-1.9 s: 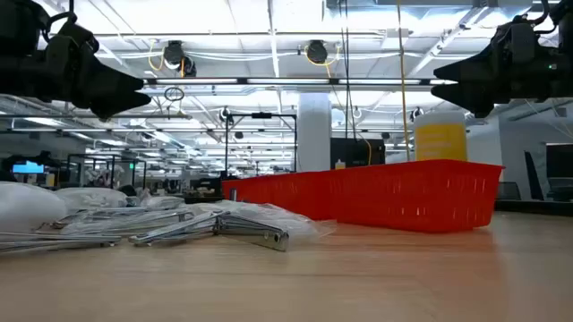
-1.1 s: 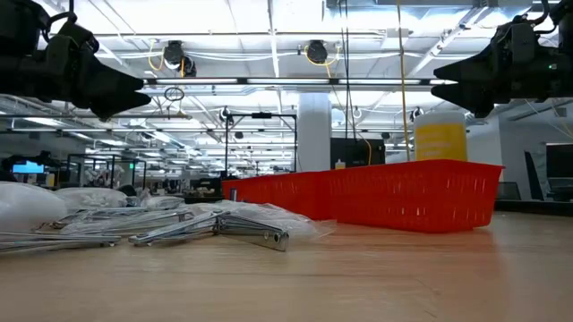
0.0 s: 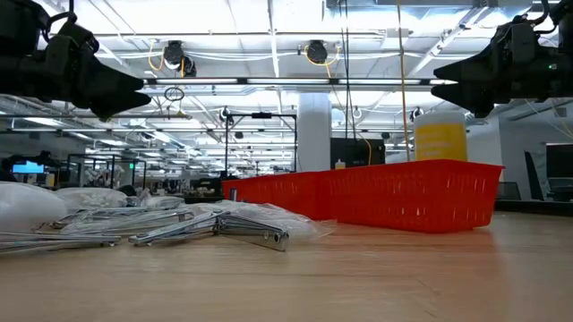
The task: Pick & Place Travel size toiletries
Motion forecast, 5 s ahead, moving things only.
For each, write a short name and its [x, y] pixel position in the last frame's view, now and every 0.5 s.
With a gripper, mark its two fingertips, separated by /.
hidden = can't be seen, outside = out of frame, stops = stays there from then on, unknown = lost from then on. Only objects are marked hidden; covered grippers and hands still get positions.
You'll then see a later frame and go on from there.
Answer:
robot's left gripper: [153, 97]/[145, 83] [153, 97]/[145, 83] [153, 97]/[145, 83] [153, 97]/[145, 83] [153, 97]/[145, 83] [153, 97]/[145, 83] [153, 97]/[145, 83] [153, 97]/[145, 83] [153, 96]/[145, 81] [151, 110]/[148, 87] [141, 135]/[139, 111]

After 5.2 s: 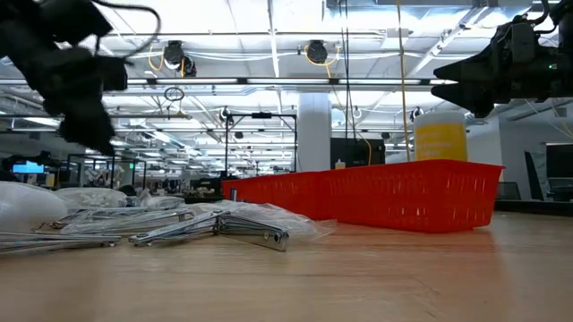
small plastic bag of cotton balls: [90, 200] [96, 198] [118, 168] [140, 136] [162, 104] [211, 43] [232, 59] [241, 79] [241, 100] [250, 128] [262, 150]
robot's left gripper: [114, 161]/[112, 143] [66, 219]/[58, 220] [67, 216]/[61, 216] [72, 203]/[71, 203] [153, 113]/[153, 112] [211, 41]/[211, 41] [226, 76]/[226, 76] [232, 75]/[232, 75] [234, 101]/[234, 101] [257, 137]/[257, 137] [252, 153]/[252, 153]
robot's right gripper: [438, 83]/[434, 95] [438, 83]/[434, 95] [438, 83]/[434, 95] [438, 83]/[434, 95] [438, 83]/[434, 95] [438, 83]/[434, 95] [439, 59]/[434, 76] [440, 47]/[436, 65] [431, 59]/[431, 75] [429, 64]/[430, 79] [429, 65]/[430, 80]

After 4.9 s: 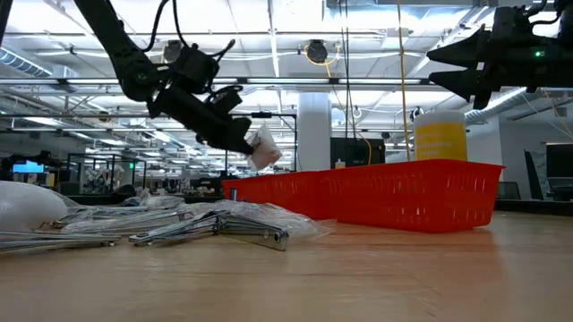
plastic bag of white cotton: hidden hidden hidden hidden hidden hidden hidden hidden hidden [96, 109] [173, 96]
robot's left gripper: [253, 151]/[253, 151] [248, 158]/[250, 158] [236, 156]/[248, 157] [204, 110]/[207, 103] [53, 151]/[57, 130] outside outside outside outside [56, 123]/[56, 123] [208, 79]/[208, 79]

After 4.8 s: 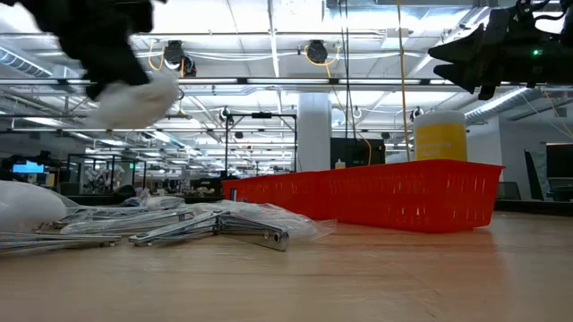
plastic bag of white cotton: [134, 101] [230, 89] [242, 131] [246, 148] [249, 164] [252, 173] [252, 173] hidden hidden hidden hidden
robot's left gripper: [162, 85]/[162, 85] [230, 76]/[230, 76] [245, 125]/[245, 125] [255, 162]/[255, 162] [254, 165]/[256, 164] [247, 153]/[259, 150] [257, 140]/[262, 138] [254, 172]/[254, 172] [251, 187]/[253, 187] [253, 152]/[255, 152] [238, 121]/[239, 121]

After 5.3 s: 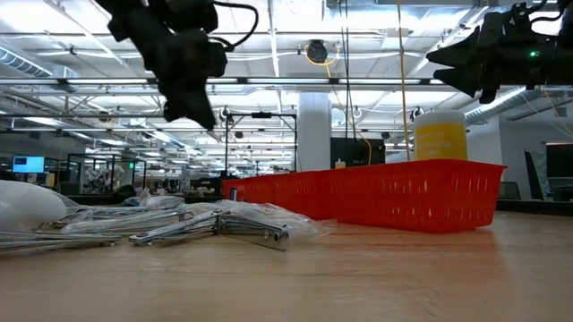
plastic bag of white cotton: [23, 207] [23, 207] [23, 207] [22, 206] [17, 206] [43, 195] [119, 165] [194, 134] [244, 128] [252, 158] [255, 171]
robot's left gripper: [212, 126]/[212, 124] [33, 118]/[28, 114] outside outside outside outside [131, 85]/[131, 85] [232, 89]/[232, 89] [251, 135]/[252, 135] [254, 172]/[254, 172] [247, 173]/[253, 171]

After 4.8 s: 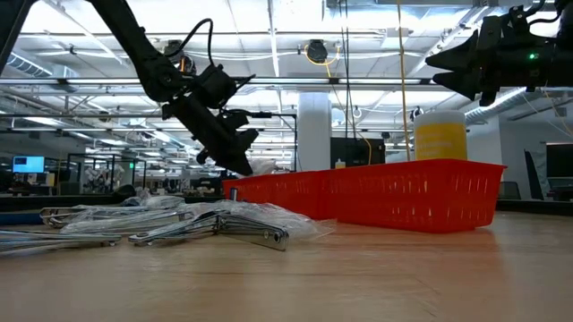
blue razor: [38, 218] [38, 218] [38, 218] [38, 218] [38, 218] [38, 218] [38, 218] [38, 218] [38, 218] [68, 181] [98, 144]
robot's left gripper: [252, 174]/[253, 174] [246, 148]/[257, 143] [259, 154]/[270, 151] [258, 182]/[266, 180] [263, 136]/[269, 133] [202, 129]/[207, 122] [74, 149]/[76, 140] [34, 199]/[30, 198] [21, 230]/[13, 235] outside [169, 95]/[170, 95]

